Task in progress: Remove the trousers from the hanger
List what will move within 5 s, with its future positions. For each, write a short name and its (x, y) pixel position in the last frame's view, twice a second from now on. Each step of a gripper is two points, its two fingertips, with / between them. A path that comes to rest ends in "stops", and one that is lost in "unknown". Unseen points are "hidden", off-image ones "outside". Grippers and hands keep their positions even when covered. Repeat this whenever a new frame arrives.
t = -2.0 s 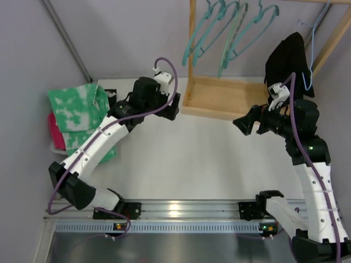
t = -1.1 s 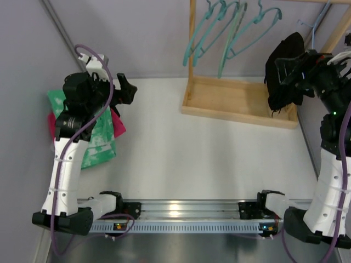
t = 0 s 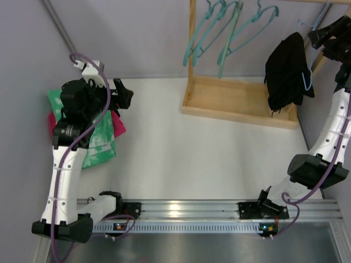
black trousers: (288, 73) (287, 75) (286, 72) (287, 63) (289, 62) (275, 79) (264, 117) (260, 123) (259, 125) (256, 124) (248, 127)
light blue wire hanger: (309, 45) (305, 44) (303, 42) (305, 39) (305, 41) (301, 58) (284, 90) (281, 98) (278, 100) (276, 103) (268, 110)
robot's left gripper: (110, 90)/(132, 92) (109, 90)/(130, 92) (110, 90)/(131, 92) (110, 93)/(131, 92) (111, 95)/(132, 96) (125, 109)/(143, 120) (141, 117)/(154, 135) (199, 127)/(207, 149) (239, 133)/(249, 156) (245, 131)/(252, 142) (239, 125)/(239, 125)
robot's right gripper: (310, 32)/(323, 40) (293, 34)/(302, 38) (296, 35)/(296, 35) (301, 20)/(301, 20) (302, 24)/(302, 24) (294, 46)/(294, 46) (276, 78)/(276, 78) (274, 84)/(274, 84) (269, 87)/(269, 87) (267, 89)/(267, 89) (262, 97)/(262, 97)

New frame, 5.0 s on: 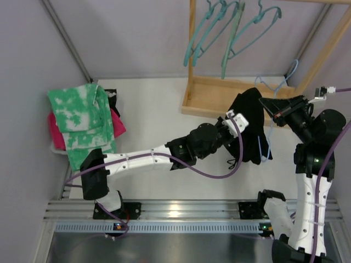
black trousers: (247, 128) (239, 109) (229, 89) (182, 69) (107, 62) (49, 118) (59, 120) (73, 111) (76, 110) (77, 109) (76, 107)
light blue wire hanger: (268, 111) (259, 115) (251, 117) (248, 118) (247, 118) (248, 117) (249, 117) (251, 115) (254, 112) (262, 107) (271, 102)
robot's left gripper: (239, 122)/(239, 123) (232, 83)/(232, 83) (225, 62)/(225, 62) (183, 28)/(183, 28) (62, 33)/(62, 33) (23, 93)/(23, 93) (36, 96)/(37, 95) (67, 85)/(67, 84) (78, 92)/(85, 91) (71, 87)/(93, 85) (101, 73)/(124, 79)
robot's right gripper: (262, 98)/(262, 98) (254, 109)/(254, 109) (250, 115)/(250, 115) (248, 120)/(248, 120) (248, 118)/(248, 118) (249, 117)/(249, 117) (249, 117)/(249, 117) (251, 112)/(251, 112) (255, 109)/(255, 109) (258, 108)/(258, 108) (268, 106)/(268, 106)

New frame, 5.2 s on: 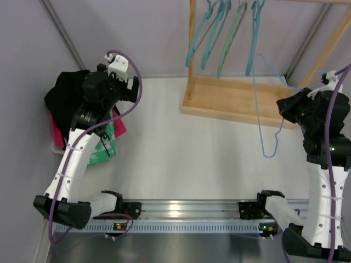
light blue wire hanger: (275, 100) (289, 88) (296, 82) (289, 90) (281, 95) (278, 90) (277, 86) (275, 79) (270, 64) (268, 59) (303, 62)
robot's left gripper: (115, 77)/(137, 86) (134, 82)/(153, 95) (201, 82)/(212, 99) (251, 116)/(261, 127) (252, 110)/(264, 121) (259, 114)/(260, 114) (265, 106)/(265, 106) (260, 103)/(260, 103) (256, 87)/(256, 87) (251, 88)/(260, 86) (232, 90)/(246, 91)
robot's right gripper: (279, 101)/(279, 101) (295, 90)/(295, 90) (304, 80)/(304, 80) (297, 90)/(297, 90) (281, 99)/(281, 99) (272, 100)/(272, 100) (268, 96)/(270, 97) (264, 98)/(267, 99) (255, 116)/(256, 116) (258, 106)/(258, 106) (289, 97)/(289, 97)

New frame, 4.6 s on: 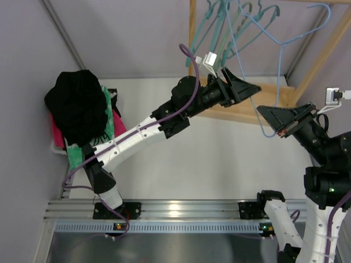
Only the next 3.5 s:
light blue wire hanger: (268, 58) (312, 63) (319, 65) (302, 54) (308, 44) (315, 39) (315, 40) (311, 44)
robot's left gripper: (249, 90)/(259, 88) (227, 89)/(242, 91) (199, 80)/(216, 88) (177, 84)/(194, 94) (171, 88)/(188, 98) (167, 90)/(185, 98) (145, 96)/(163, 100) (129, 112)/(148, 114)
robot's right gripper: (260, 106)/(260, 106) (302, 96)/(302, 96) (303, 100)/(303, 100) (288, 89)/(288, 89) (313, 68)/(313, 68) (309, 74)/(311, 75) (297, 86)/(320, 90) (267, 120)/(287, 118)

